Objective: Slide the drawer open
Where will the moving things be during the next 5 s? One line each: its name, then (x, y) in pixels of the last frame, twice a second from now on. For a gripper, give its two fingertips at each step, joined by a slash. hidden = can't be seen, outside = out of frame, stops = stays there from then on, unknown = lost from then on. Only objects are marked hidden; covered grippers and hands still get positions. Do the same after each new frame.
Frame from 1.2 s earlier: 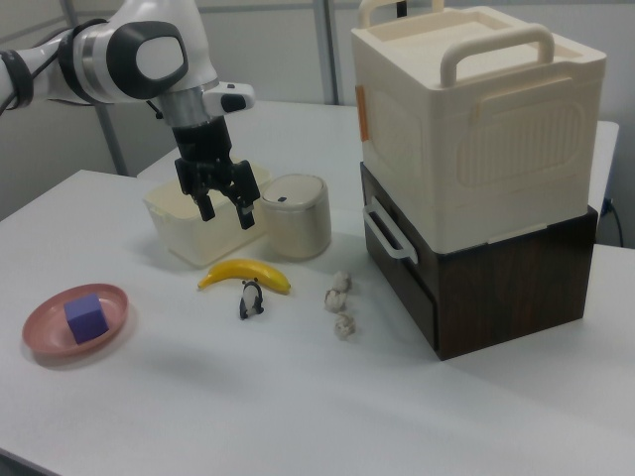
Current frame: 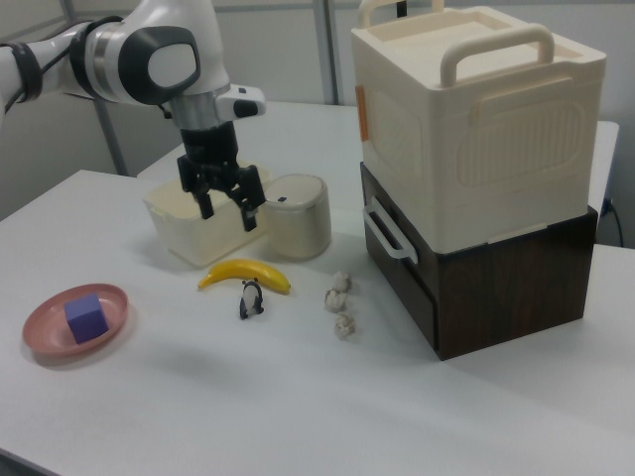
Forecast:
dark wooden drawer with white handle: (433, 233) (433, 233) (433, 233) (433, 233) (433, 233) (433, 233) (433, 233) (432, 233) (428, 234) (421, 236) (403, 241)
gripper: (252, 228)/(212, 217) (311, 209)/(265, 206) (362, 212)/(313, 218) (380, 220)/(333, 229) (381, 221)/(337, 230) (376, 226)/(337, 240) (391, 219)/(357, 238) (387, 221)/(361, 239) (380, 228)/(355, 246) (370, 237)/(353, 249) (334, 241)/(316, 252)

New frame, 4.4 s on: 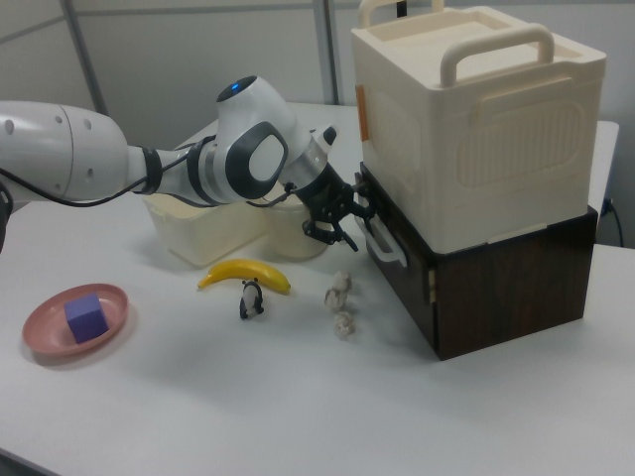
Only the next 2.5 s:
dark wooden drawer with white handle: (425, 235) (407, 240) (390, 244) (372, 249) stops
gripper: (374, 235)/(357, 247) (341, 240)/(324, 251) (312, 243)/(294, 253) (276, 227)/(241, 236) (241, 221)/(197, 214) (243, 219)/(204, 207)

